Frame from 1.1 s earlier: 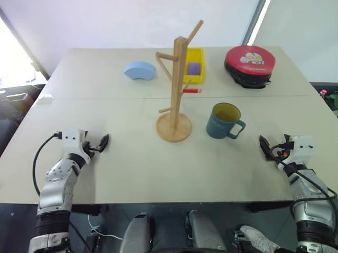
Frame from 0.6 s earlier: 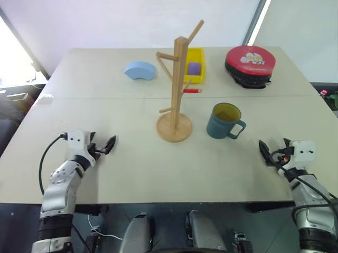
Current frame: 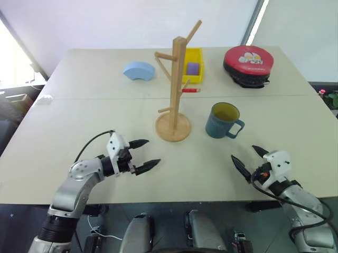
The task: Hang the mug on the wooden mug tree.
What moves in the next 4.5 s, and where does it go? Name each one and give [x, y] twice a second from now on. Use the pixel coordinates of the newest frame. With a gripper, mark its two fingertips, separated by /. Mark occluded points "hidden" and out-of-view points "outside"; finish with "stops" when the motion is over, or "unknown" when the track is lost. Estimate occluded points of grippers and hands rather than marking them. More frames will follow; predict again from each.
teal mug with olive interior: [224, 121] [225, 120] [225, 120] [210, 120] [191, 120] [185, 118] [190, 113] [188, 106] [185, 110] [187, 112]
left gripper: [149, 141]/[161, 160] [170, 143]/[179, 168] [172, 141]/[183, 166] [161, 137]/[172, 160] [147, 132]/[159, 153] [138, 126]/[151, 145] [135, 122]/[148, 140] [138, 115]/[151, 135] [140, 109]/[154, 130] [140, 108]/[154, 128]
right gripper: [231, 155]/[252, 145] [237, 134]/[262, 132] [233, 129]/[256, 128] [221, 118]/[234, 116] [205, 106]/[210, 103] [201, 99]/[203, 96] [207, 96]/[209, 92] [203, 90]/[206, 86] [199, 93]/[204, 85] [203, 93]/[212, 77]

